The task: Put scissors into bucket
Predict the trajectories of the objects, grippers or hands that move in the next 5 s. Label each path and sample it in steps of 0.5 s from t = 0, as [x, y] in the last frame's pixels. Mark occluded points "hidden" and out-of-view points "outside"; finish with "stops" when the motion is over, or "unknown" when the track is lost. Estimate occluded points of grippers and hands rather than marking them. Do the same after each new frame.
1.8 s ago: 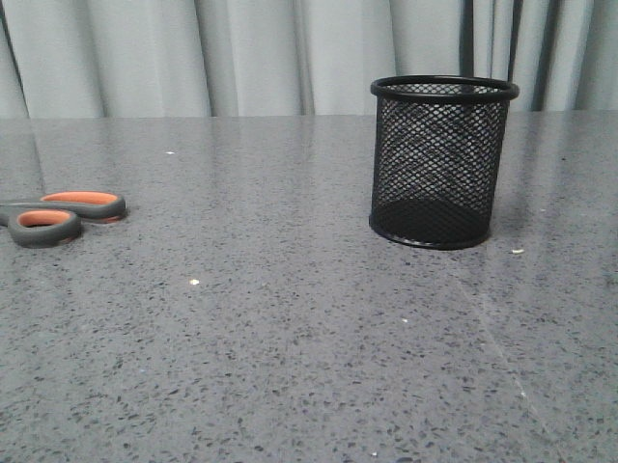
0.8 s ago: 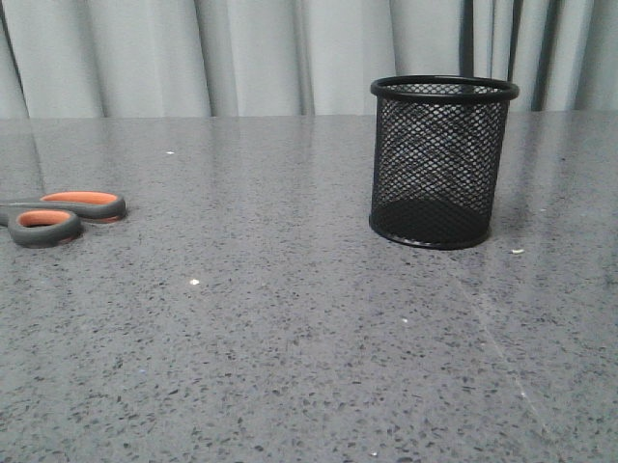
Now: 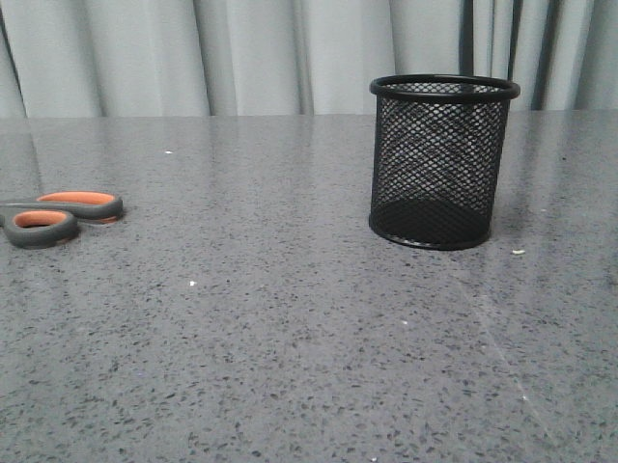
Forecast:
grey and orange scissors: [50, 216] [50, 216] [50, 216] [50, 216] [50, 216] [50, 216] [50, 216] [49, 217] [45, 221] [48, 106] hidden

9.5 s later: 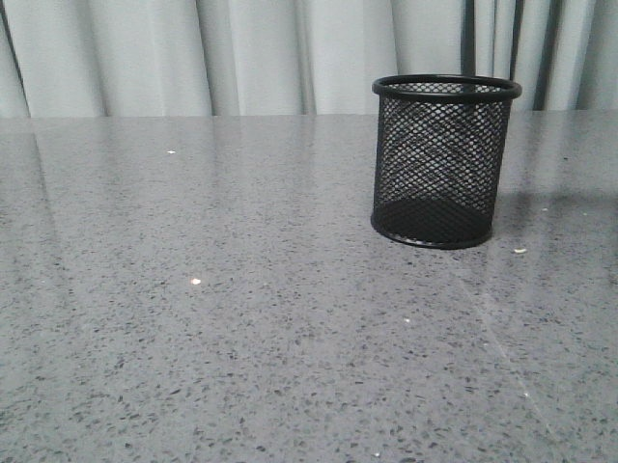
grey and orange scissors: hidden hidden hidden [497, 70] [482, 79] stops

